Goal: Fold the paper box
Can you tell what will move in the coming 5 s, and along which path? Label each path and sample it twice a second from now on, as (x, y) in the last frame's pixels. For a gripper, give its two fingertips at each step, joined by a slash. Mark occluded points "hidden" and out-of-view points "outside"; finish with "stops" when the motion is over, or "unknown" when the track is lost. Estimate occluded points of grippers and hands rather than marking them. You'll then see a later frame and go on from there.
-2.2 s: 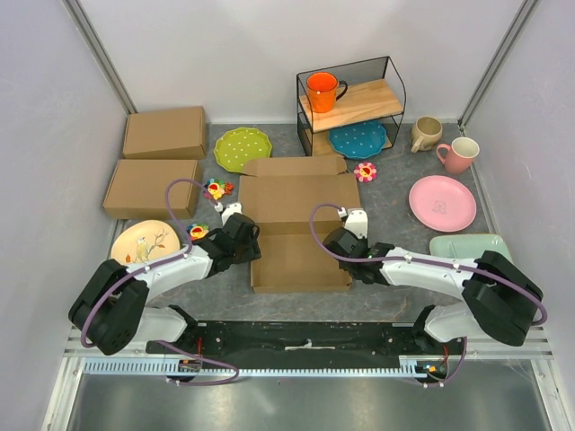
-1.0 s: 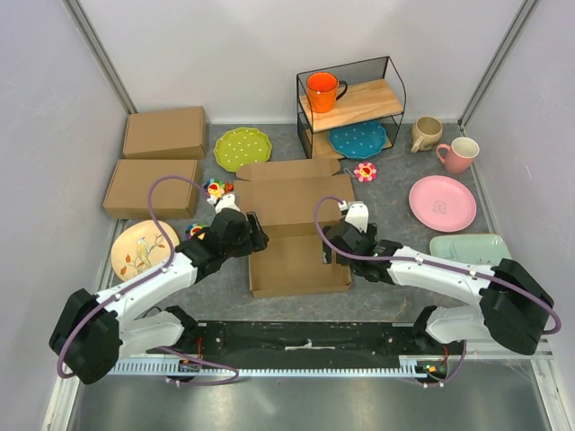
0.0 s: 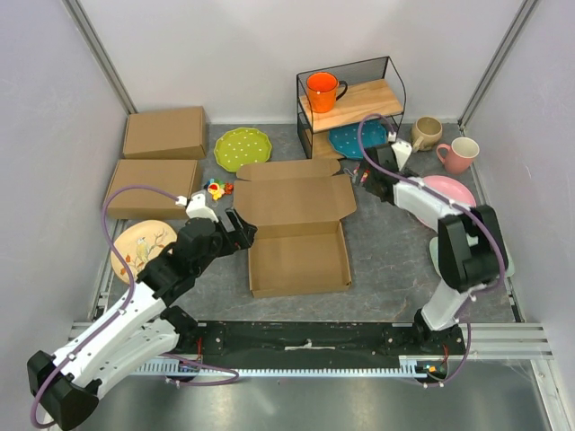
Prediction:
pink flower toy: (365, 171) (365, 171) (365, 171) (366, 176) (374, 187) (341, 213) (302, 243) (295, 248) stops
robot's left gripper: (228, 234)/(254, 227) (227, 241)/(253, 235) (227, 242)/(253, 235) (228, 243)/(254, 236) (228, 243)/(253, 237) (228, 243)/(253, 236) (225, 246)/(250, 238) (215, 227)/(242, 217) (206, 199)/(230, 186) (207, 204)/(230, 191) (208, 206)/(231, 194)
robot's right gripper: (364, 179)/(389, 191) (358, 165)/(381, 175) (358, 166)/(381, 174) (363, 170)/(381, 176) (374, 175)/(392, 183) (338, 193)/(359, 195) (296, 257)/(324, 250) (347, 181)/(377, 187) (347, 181)/(371, 189) (332, 189)/(352, 194) (338, 188)/(344, 189)

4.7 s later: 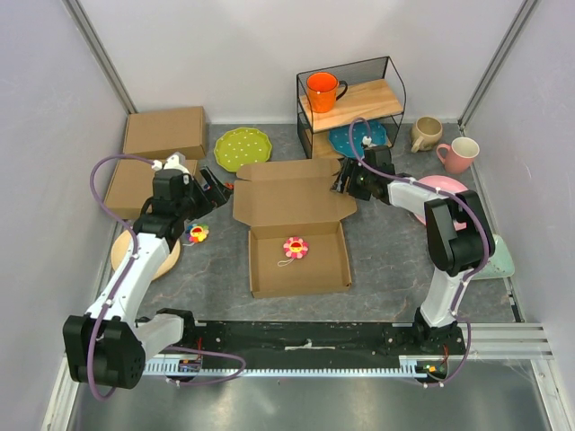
brown cardboard box: (296, 227) (296, 227) (302, 226) (297, 222) (298, 234) (298, 233) (298, 232) (298, 232) (310, 241) stops
pink flower toy: (296, 248) (296, 248) (302, 255) (298, 254) (298, 254) (298, 254) (299, 254) (300, 255) (320, 269) (322, 274) (322, 274)
robot's left gripper: (207, 204)/(230, 191) (208, 206)/(231, 194) (210, 204)/(233, 192) (223, 204)/(244, 195) (231, 196)/(247, 190) (228, 197)/(246, 190) (226, 199)/(245, 192) (226, 199)/(244, 192) (227, 206)/(245, 198) (237, 213)/(252, 207) (246, 215)/(256, 211)
robot's right gripper: (333, 188)/(349, 193) (340, 188)/(344, 189) (352, 193)/(353, 193) (348, 188)/(350, 188) (347, 191)/(349, 191) (348, 192)/(372, 193) (336, 184)/(350, 187) (339, 186)/(342, 186) (347, 186)/(347, 186) (356, 191)/(356, 191) (356, 191)/(356, 191)

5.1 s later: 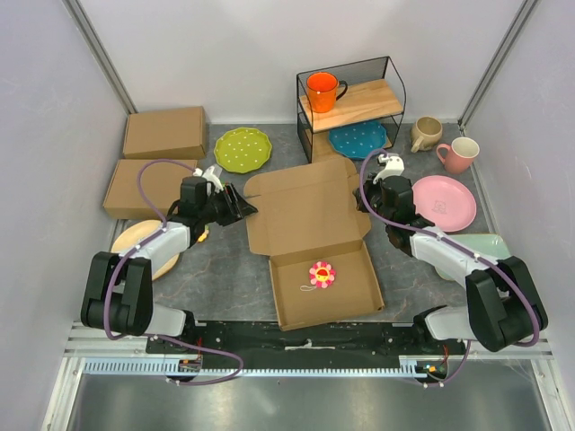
brown cardboard box: (313, 242) (313, 244) (315, 242) (317, 236) (319, 230) (317, 230) (315, 231) (312, 232) (312, 234) stops
pink flower toy: (322, 274) (322, 275) (321, 273) (320, 268) (319, 263) (317, 263) (314, 263) (310, 264) (310, 265) stops
robot's left gripper: (247, 214)/(256, 210) (254, 217)/(259, 215) (263, 209)/(263, 209) (264, 185)/(264, 185) (268, 196)/(268, 196) (267, 196)/(267, 196) (266, 196)/(266, 196) (265, 196)/(265, 196) (261, 195)/(263, 195) (223, 183)/(256, 188) (241, 200)/(268, 206)
robot's right gripper: (356, 191)/(356, 191) (356, 192)/(356, 192) (360, 191)/(360, 191) (364, 185)/(364, 185) (364, 188)/(364, 188) (355, 178)/(376, 180) (358, 192)/(380, 192) (362, 204)/(370, 203) (364, 206)/(364, 206) (367, 207)/(367, 207) (369, 208)/(369, 208)

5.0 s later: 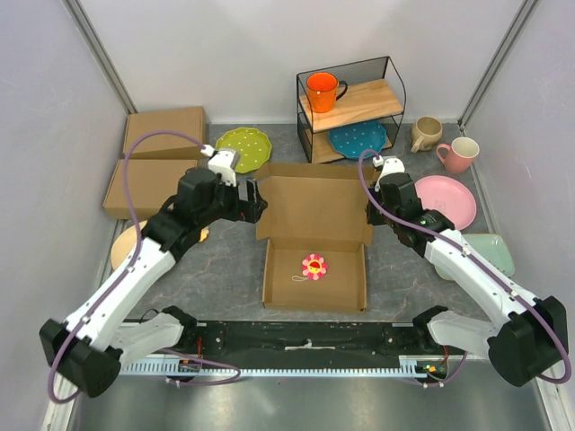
brown cardboard box: (315, 236) (315, 236) (316, 237) (317, 236) (311, 218) (312, 214) (313, 213) (313, 212) (313, 214) (312, 218) (311, 218)
pink flower toy: (314, 267) (315, 267) (315, 267) (316, 267) (313, 245) (314, 237) (315, 235) (315, 234) (315, 234) (312, 237) (310, 237)
robot's left gripper: (238, 197)/(266, 203) (252, 210)/(271, 213) (258, 209)/(270, 211) (267, 211)/(267, 211) (257, 208)/(257, 208) (256, 202)/(256, 202) (260, 199)/(260, 199) (260, 199)/(260, 199) (261, 197)/(261, 197) (263, 193)/(263, 193) (257, 196)/(264, 198)
robot's right gripper: (369, 208)/(369, 208) (368, 208)/(368, 208) (368, 208)/(368, 208) (368, 208)/(368, 208) (367, 211)/(374, 210) (360, 200)/(380, 197) (356, 187)/(376, 184) (358, 184)/(367, 183) (359, 188)/(359, 188) (360, 202)/(360, 202) (362, 203)/(362, 203)

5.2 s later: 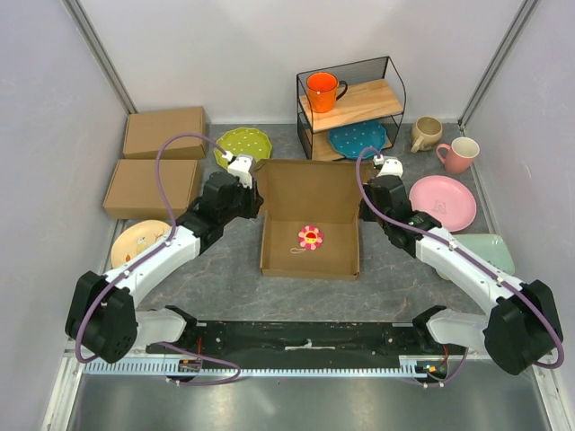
brown cardboard box: (311, 218) (313, 220) (314, 227) (313, 235) (314, 240) (315, 242) (315, 242) (314, 242) (314, 243) (314, 246) (317, 253)
pink flower toy: (310, 237) (312, 238) (313, 239) (312, 241) (312, 245) stops
robot's left gripper: (258, 198)/(262, 199) (271, 205)/(273, 206) (271, 207)/(273, 207) (266, 222)/(267, 222) (265, 237)/(266, 237) (249, 238)/(255, 238) (244, 232)/(258, 234) (258, 225)/(265, 226) (270, 225)/(270, 225) (265, 233)/(266, 233) (260, 251)/(261, 252)
robot's right gripper: (362, 203)/(362, 203) (361, 204)/(361, 204) (362, 210)/(362, 210) (362, 220)/(362, 220) (361, 224)/(361, 224) (361, 226)/(361, 226) (361, 226)/(361, 226) (359, 226)/(359, 226) (359, 228)/(359, 228) (359, 232)/(359, 232) (362, 255)/(365, 256)

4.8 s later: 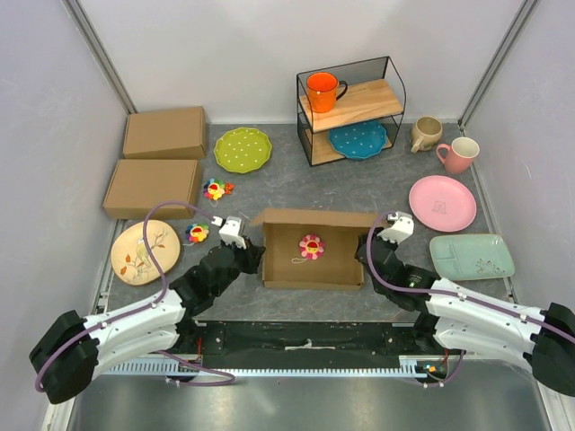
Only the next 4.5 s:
brown cardboard box: (314, 248) (320, 256) (324, 258) (324, 259) (324, 260) (325, 258) (328, 255) (329, 255) (326, 257) (322, 261)
robot's left gripper: (262, 246)/(264, 246) (259, 250)/(261, 250) (253, 250)/(256, 250) (248, 247)/(251, 247) (243, 242)/(247, 242) (253, 228)/(258, 227) (261, 235)/(270, 234) (268, 237)/(283, 237) (273, 249)/(286, 251) (273, 260)/(284, 261)
robot's right gripper: (361, 237)/(361, 237) (360, 258)/(368, 260) (363, 253)/(378, 255) (374, 241)/(390, 244) (397, 222)/(411, 219) (338, 225)/(354, 222) (347, 252)/(367, 251) (359, 246)/(389, 252) (356, 261)/(382, 267) (352, 269)/(372, 276)

